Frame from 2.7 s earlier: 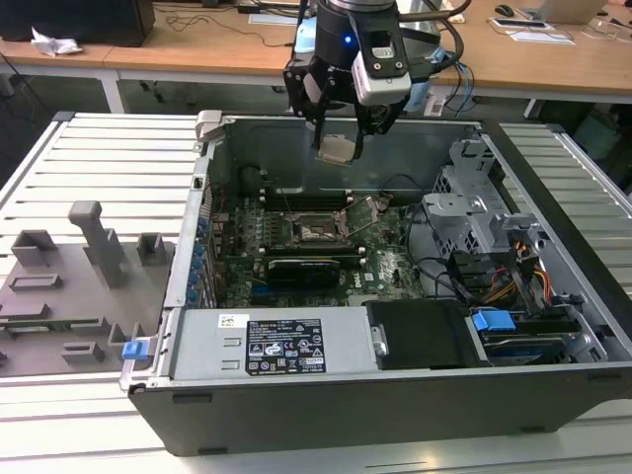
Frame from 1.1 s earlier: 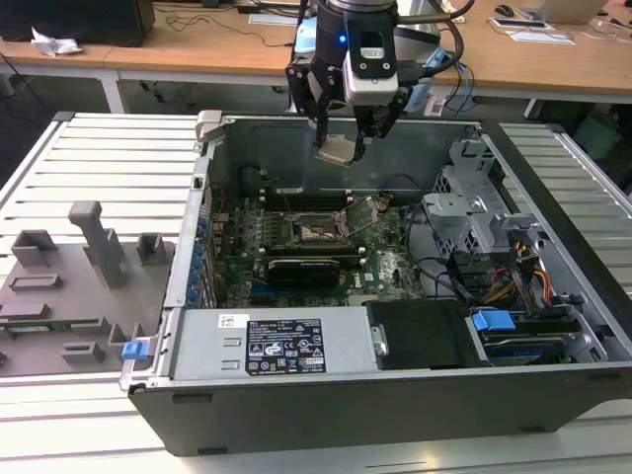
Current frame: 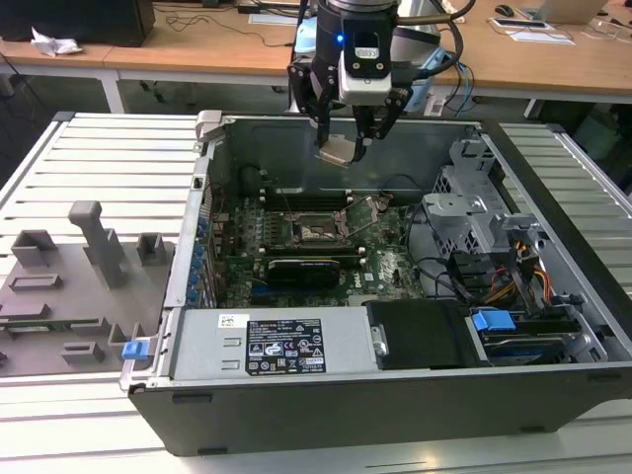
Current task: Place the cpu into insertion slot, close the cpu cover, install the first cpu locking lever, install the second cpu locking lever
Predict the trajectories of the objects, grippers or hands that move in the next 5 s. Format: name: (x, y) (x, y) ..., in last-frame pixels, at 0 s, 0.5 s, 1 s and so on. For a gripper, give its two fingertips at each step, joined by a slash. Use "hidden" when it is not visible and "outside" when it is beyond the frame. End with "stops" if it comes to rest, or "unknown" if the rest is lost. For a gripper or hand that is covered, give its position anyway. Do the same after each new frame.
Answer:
gripper: (355, 160)/(324, 149) (355, 161)/(325, 149) (355, 161)/(325, 148) (356, 161)/(326, 148) (356, 162)/(327, 148) (356, 164)/(328, 149) (356, 165)/(330, 149) (356, 168)/(332, 150) (355, 170)/(334, 152) stops

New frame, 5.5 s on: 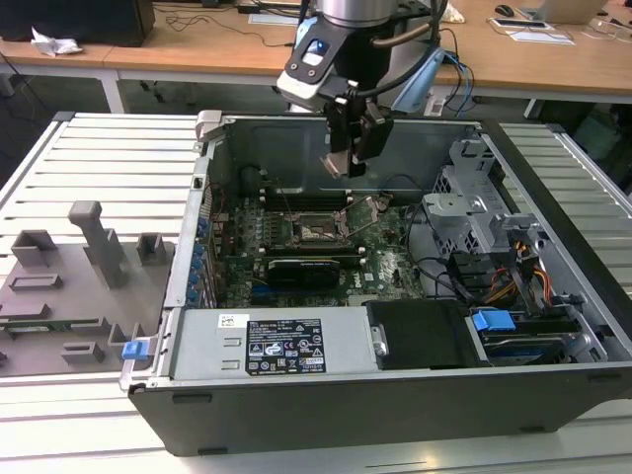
silver CPU chip: (343, 163) (343, 167) (344, 171) (345, 175) (344, 181) (343, 186) (340, 191) (337, 195) (333, 199) (329, 202) (326, 206)
gripper: (353, 177)/(338, 157) (352, 182)/(340, 160) (350, 185)/(341, 164) (348, 190)/(343, 168) (346, 196)/(344, 174) (345, 202)/(342, 180) (343, 205)/(338, 183) (338, 206)/(334, 185) (333, 211)/(330, 190) (330, 216)/(327, 195) (328, 221)/(325, 200)

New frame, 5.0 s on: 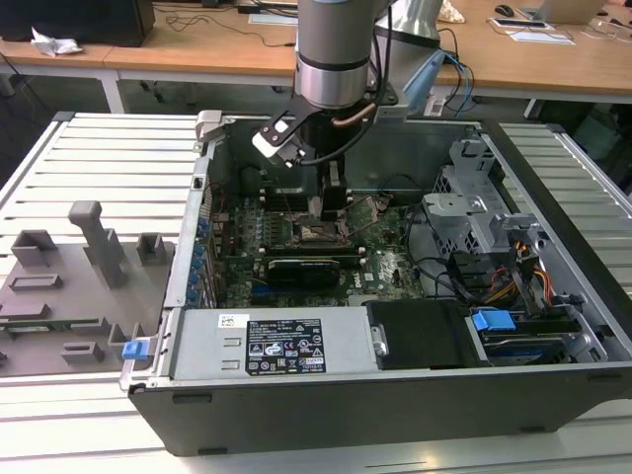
silver CPU chip: (326, 206) (325, 209) (324, 212) (324, 214) (324, 214) (323, 217) (321, 219) (320, 220) (319, 222) stops
gripper: (328, 221)/(325, 200) (327, 224)/(324, 203) (327, 226)/(324, 205) (326, 228)/(323, 207) (326, 228)/(323, 208) (324, 231)/(321, 210) (323, 232)/(320, 211) (322, 233)/(319, 212) (321, 235)/(318, 214) stops

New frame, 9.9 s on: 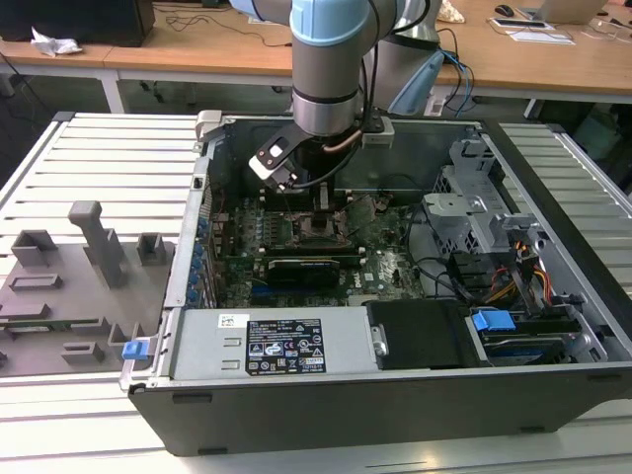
gripper: (319, 229)/(318, 223) (319, 226)/(318, 224) (319, 225)/(318, 223) (319, 223)/(319, 220) (319, 219)/(319, 217) (322, 220)/(322, 217) (324, 217)/(324, 214) (330, 216)/(330, 213) (331, 206)/(331, 203) (334, 205)/(333, 202) (337, 205)/(337, 202)

